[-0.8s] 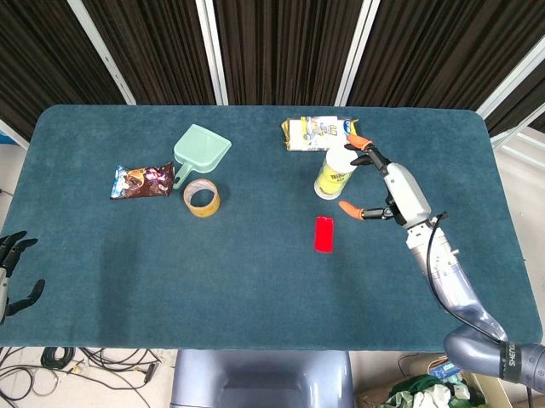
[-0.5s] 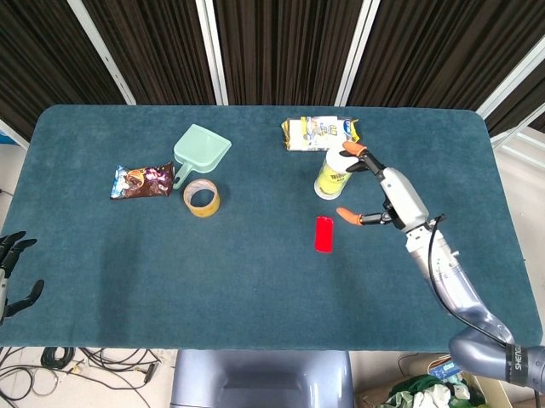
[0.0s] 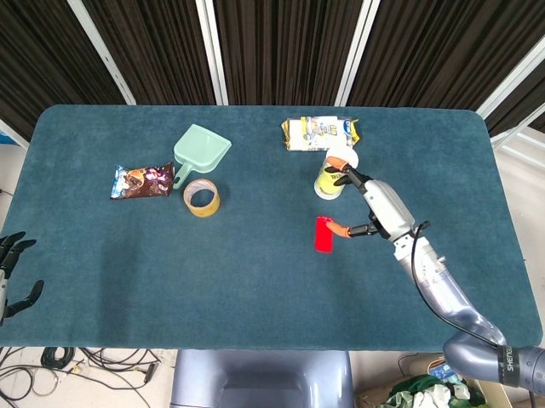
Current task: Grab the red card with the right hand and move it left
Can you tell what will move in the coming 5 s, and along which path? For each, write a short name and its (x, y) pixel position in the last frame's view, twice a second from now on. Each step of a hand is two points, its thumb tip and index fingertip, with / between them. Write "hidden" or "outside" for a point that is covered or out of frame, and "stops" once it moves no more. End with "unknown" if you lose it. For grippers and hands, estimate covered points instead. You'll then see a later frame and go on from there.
red card: (324, 235) (324, 235) (324, 235) (324, 235) (324, 235) (324, 235) (324, 235) (324, 235) (324, 235) (322, 237) (311, 244)
right robot hand: (327, 224)/(327, 159) (337, 236)/(330, 194) (346, 234)/(338, 211) (345, 226)/(339, 211) (339, 226)/(334, 213) (334, 230)/(330, 217) (329, 233)/(328, 218) (327, 230)/(326, 220) (329, 224)/(328, 221) (323, 228)/(322, 225) (311, 238)/(309, 236)

